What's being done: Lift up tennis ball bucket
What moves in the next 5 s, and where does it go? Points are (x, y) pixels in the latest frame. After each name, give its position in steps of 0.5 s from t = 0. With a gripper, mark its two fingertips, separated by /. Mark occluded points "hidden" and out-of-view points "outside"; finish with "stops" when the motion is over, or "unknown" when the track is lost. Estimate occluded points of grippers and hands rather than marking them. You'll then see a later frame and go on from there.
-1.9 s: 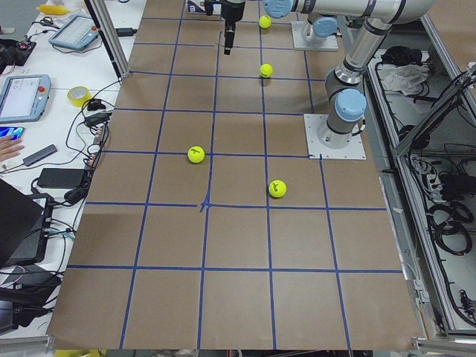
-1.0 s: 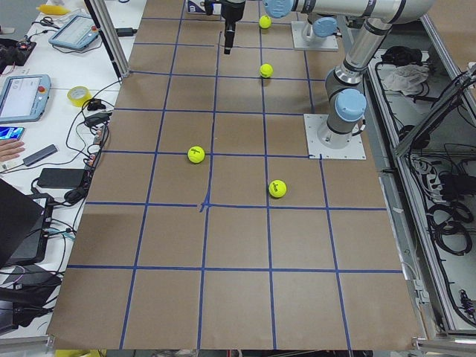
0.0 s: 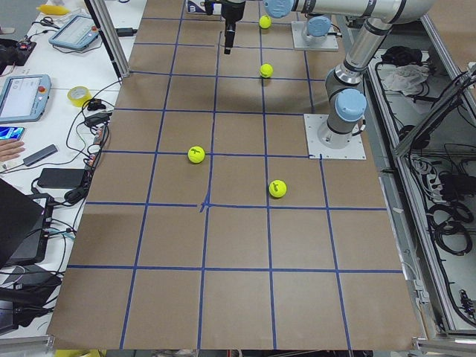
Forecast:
robot's right gripper: outside outside outside (189, 4)/outside (189, 6)/outside (190, 9)/(191, 0) (190, 9)/(192, 0) (191, 8)/outside (192, 9)/(193, 2) (188, 5)/outside (190, 3)/outside

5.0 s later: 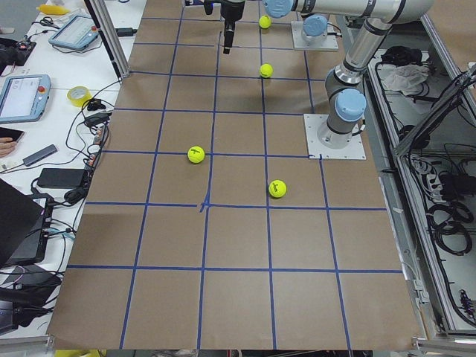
clear tennis ball can with white label: (201, 1) (197, 5) (196, 16) (198, 31) (201, 46) (205, 64) (208, 74) (209, 77) (211, 79) stops
robot's left gripper: (226, 54)/(227, 39) (227, 53)/(227, 38) (226, 53)/(227, 38) (226, 54)/(226, 39) (226, 53)/(226, 38) (226, 53)/(226, 38) (225, 54)/(226, 39) (226, 54)/(227, 39) (227, 54)/(227, 39) (224, 57)/(225, 42) (217, 71)/(217, 53)
robot's right gripper: (190, 3)/outside (190, 9)/(184, 3) (192, 22)/(183, 16) (197, 40)/(186, 34) (205, 54)/(192, 51) (210, 72)/(196, 70) (213, 85)/(199, 83) (218, 90)/(202, 87) (215, 85)/(197, 82) (203, 63)/(186, 58) (203, 36)/(187, 31)

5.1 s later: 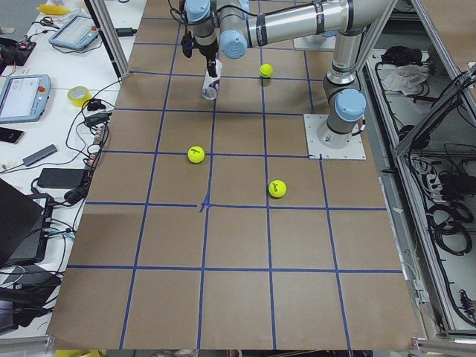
clear tennis ball can with white label: (212, 80) (212, 80) (212, 80) hidden hidden hidden hidden (206, 58) (195, 61) (187, 67) (185, 70)
robot's left gripper: (215, 77)/(214, 59) (209, 86)/(207, 68) (208, 88)/(205, 70) (208, 93)/(206, 76) (210, 88)/(208, 75) (209, 74)/(208, 70) (209, 53)/(208, 52) (209, 43)/(209, 42) (194, 44)/(194, 43) (187, 51)/(187, 50) (190, 54)/(190, 53)
robot's right gripper: (205, 29)/(190, 23) (214, 5)/outside outside outside outside outside stops

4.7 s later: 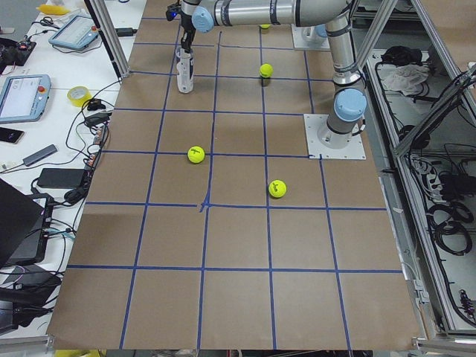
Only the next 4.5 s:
robot's left gripper: (187, 53)/(188, 52) (193, 55)/(193, 55) (192, 54)/(196, 48) (193, 41)/(199, 31) (216, 36)/(220, 26) (223, 48)/(226, 35) (224, 53)/(227, 39) (230, 54)/(232, 39) stops

